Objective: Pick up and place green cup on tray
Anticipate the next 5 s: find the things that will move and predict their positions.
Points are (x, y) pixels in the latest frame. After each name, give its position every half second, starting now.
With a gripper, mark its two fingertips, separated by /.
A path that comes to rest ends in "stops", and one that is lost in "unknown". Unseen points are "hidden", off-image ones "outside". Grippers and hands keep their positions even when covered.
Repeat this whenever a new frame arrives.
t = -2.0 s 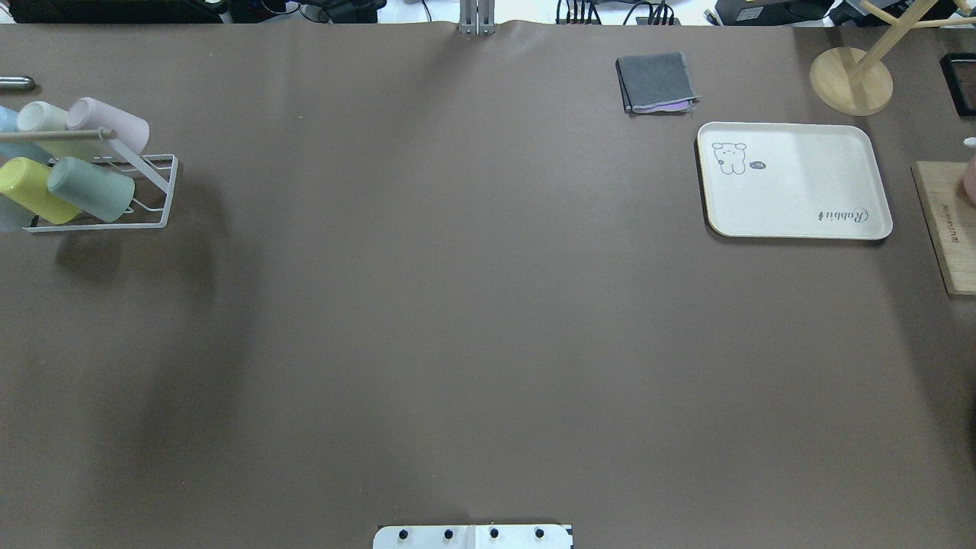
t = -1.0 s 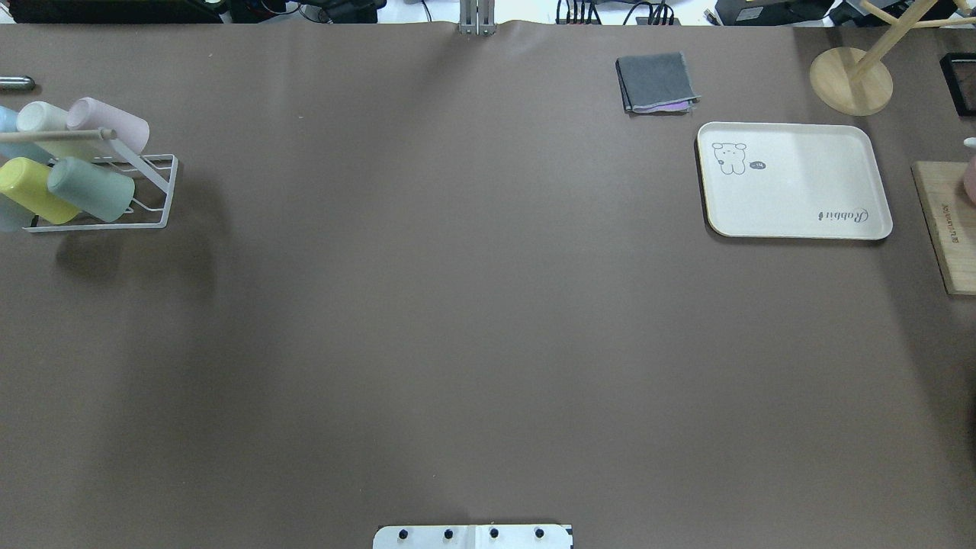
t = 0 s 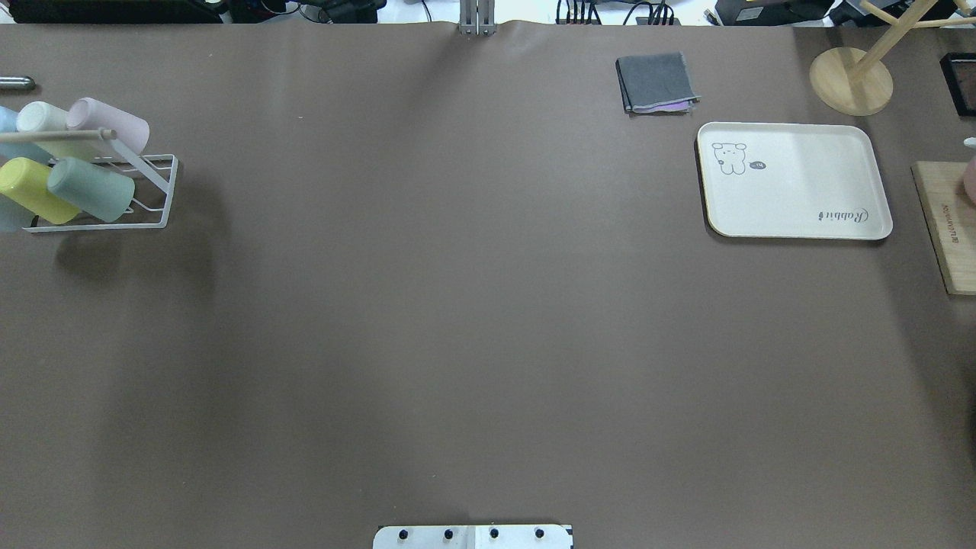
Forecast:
robot's left gripper: outside (3, 50)/outside (67, 117)/(30, 172) (71, 159)/(31, 208) (86, 169)/(48, 215) (107, 172)/(69, 215) (124, 176)/(88, 216) (131, 172)/(96, 211) (138, 172)/(103, 210) (132, 174)/(98, 211) (128, 175)/(95, 212)
robot's right gripper: outside outside (900, 163)/(951, 160) (856, 167)/(902, 161) (856, 183)/(901, 177) (861, 191)/(900, 186) (866, 196)/(898, 193) (872, 197)/(890, 196) (877, 195)/(880, 194) (872, 185)/(875, 185) (881, 161)/(883, 161)

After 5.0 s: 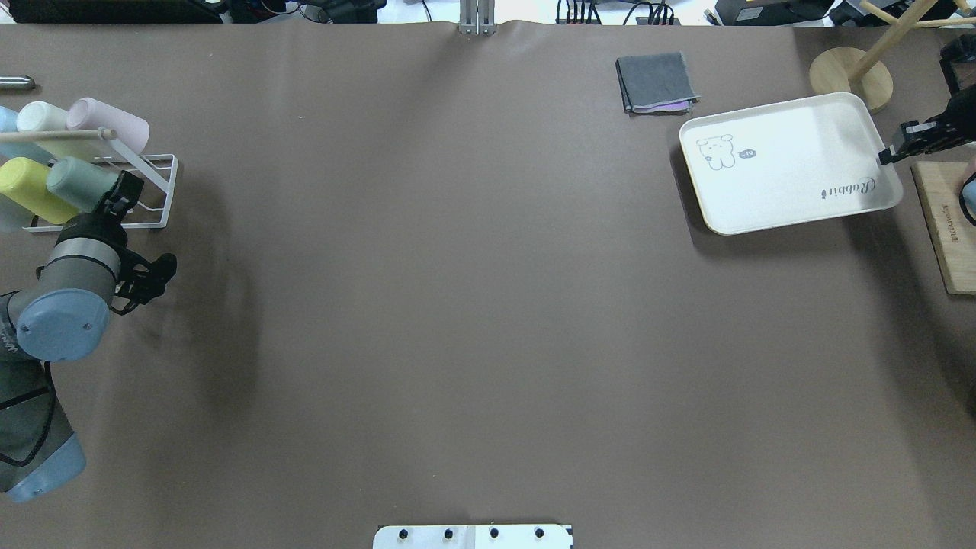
green cup: (87, 185) (88, 182) (90, 177) (77, 168) (55, 151) (32, 133) (33, 116) (73, 115) (173, 132) (290, 149) (368, 183)
white rectangular tray: (790, 163) (805, 134) (732, 124) (594, 160) (540, 191) (503, 221) (481, 240) (476, 249) stops
robot's left gripper: (129, 175)/(95, 212) (132, 175)/(101, 206) (133, 171)/(106, 196) (125, 162)/(95, 187) (100, 156)/(68, 181) (81, 132)/(47, 160) (81, 105)/(50, 136) (126, 107)/(109, 144) (218, 107)/(218, 152) (322, 119)/(332, 167) (379, 171)/(399, 213)
robot's right gripper: (883, 159)/(885, 159) (905, 139)/(907, 140) (829, 138)/(831, 138) (689, 174)/(692, 175) (608, 215)/(610, 215) (586, 239)/(588, 239) (572, 253)/(575, 254) (568, 261)/(570, 261) (568, 263)/(570, 263) (562, 257)/(578, 260) (593, 201)/(640, 213)

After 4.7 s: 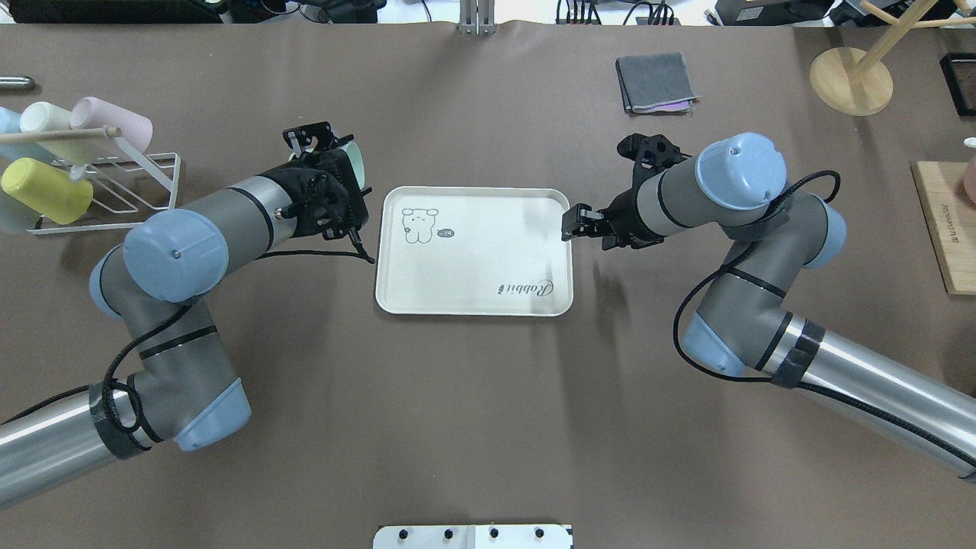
green cup: (336, 165) (399, 202) (460, 200) (476, 214) (487, 224) (484, 224) (482, 224) (482, 224) (483, 223) stops
robot's left gripper: (352, 142)/(367, 187) (407, 181)/(429, 219) (453, 174)/(482, 207) (481, 198)/(514, 225) (480, 200)/(513, 225) (473, 200)/(506, 223) stops
robot's right gripper: (566, 236)/(599, 243) (652, 163)/(700, 172) (759, 138)/(814, 130) (859, 167)/(914, 150) (950, 159)/outside outside outside outside outside stops

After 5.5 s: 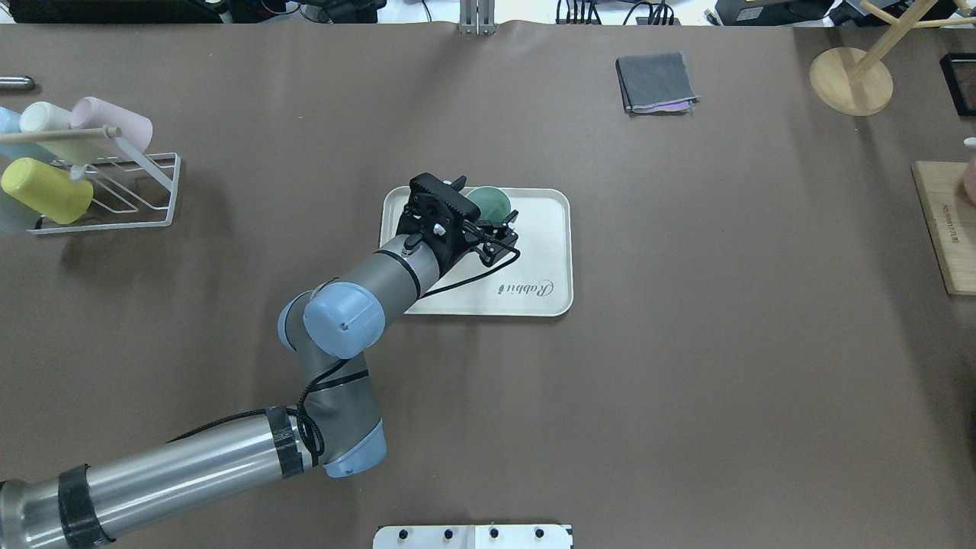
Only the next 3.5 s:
robot's left gripper: (468, 182)/(513, 213) (415, 125)/(468, 158) (194, 39)/(255, 62) outside/(23, 62) outside outside outside outside

